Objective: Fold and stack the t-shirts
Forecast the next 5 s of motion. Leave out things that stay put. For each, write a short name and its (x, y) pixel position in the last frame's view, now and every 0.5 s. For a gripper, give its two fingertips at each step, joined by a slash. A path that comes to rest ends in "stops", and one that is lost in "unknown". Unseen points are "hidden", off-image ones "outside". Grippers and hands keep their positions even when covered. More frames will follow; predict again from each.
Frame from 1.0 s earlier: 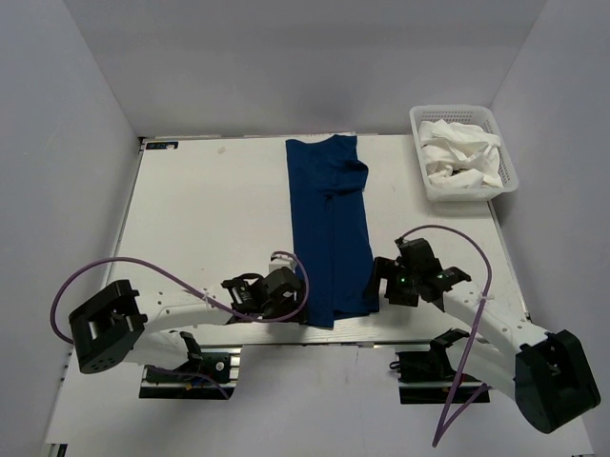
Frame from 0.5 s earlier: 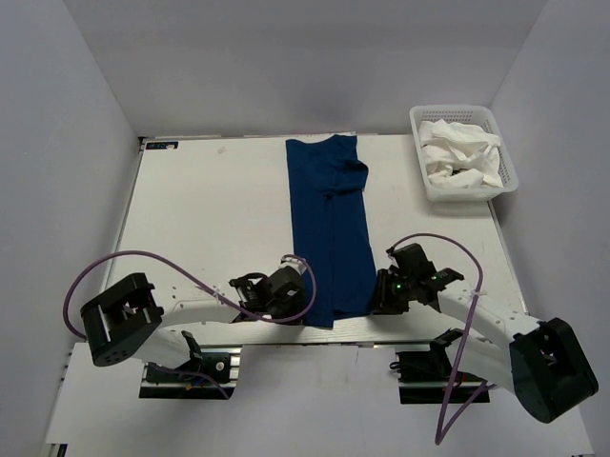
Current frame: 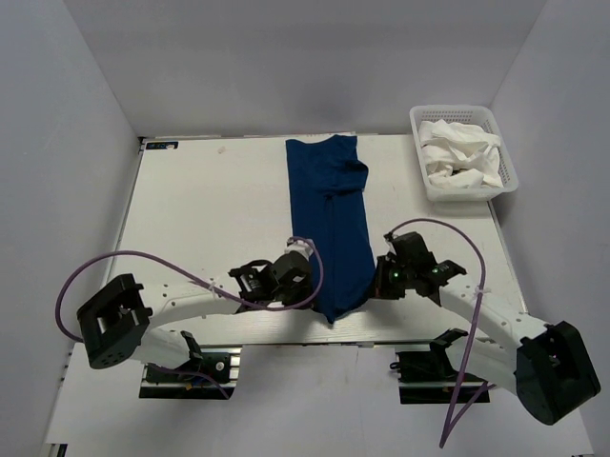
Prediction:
blue printed t-shirt: (330, 226) (329, 202) (327, 195) (328, 192) (328, 192) (328, 192) (328, 193) (328, 201) (329, 214) (330, 214) (327, 202)
robot's left gripper: (317, 301)/(317, 301) (305, 231)/(305, 231) (296, 205)/(296, 205) (288, 197)/(310, 191) (274, 221)/(299, 217) (287, 247)/(306, 243) (303, 246)/(303, 246) (300, 260)/(300, 260) (301, 249)/(301, 249) (302, 199)/(302, 199) (287, 179)/(287, 179)
robot's right gripper: (365, 295)/(365, 295) (348, 231)/(348, 231) (350, 199)/(350, 199) (343, 184)/(367, 189) (351, 223)/(375, 228) (362, 239)/(369, 242) (363, 242)/(363, 242) (368, 258)/(368, 258) (377, 246)/(377, 246) (371, 197)/(371, 197) (359, 166)/(359, 166)

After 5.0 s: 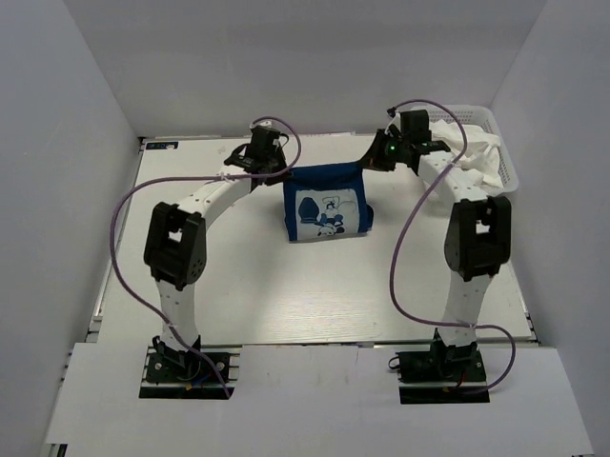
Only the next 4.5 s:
blue printed t-shirt: (327, 202) (326, 195) (326, 195) (326, 195) (327, 194) (269, 190) (206, 177) (191, 170) stops
robot's left gripper: (287, 176)/(287, 176) (273, 171)/(298, 164) (270, 179)/(296, 174) (278, 198)/(299, 194) (295, 197)/(295, 197) (233, 188)/(233, 188) (168, 157)/(168, 157) (153, 162)/(160, 163) (139, 149)/(169, 147) (198, 200)/(225, 192)
robot's right gripper: (359, 165)/(359, 165) (349, 161)/(354, 162) (334, 173)/(352, 174) (331, 198)/(348, 203) (339, 201)/(357, 203) (354, 224)/(374, 224) (352, 232)/(373, 234) (352, 228)/(373, 230) (355, 210)/(376, 211) (370, 217)/(394, 218)

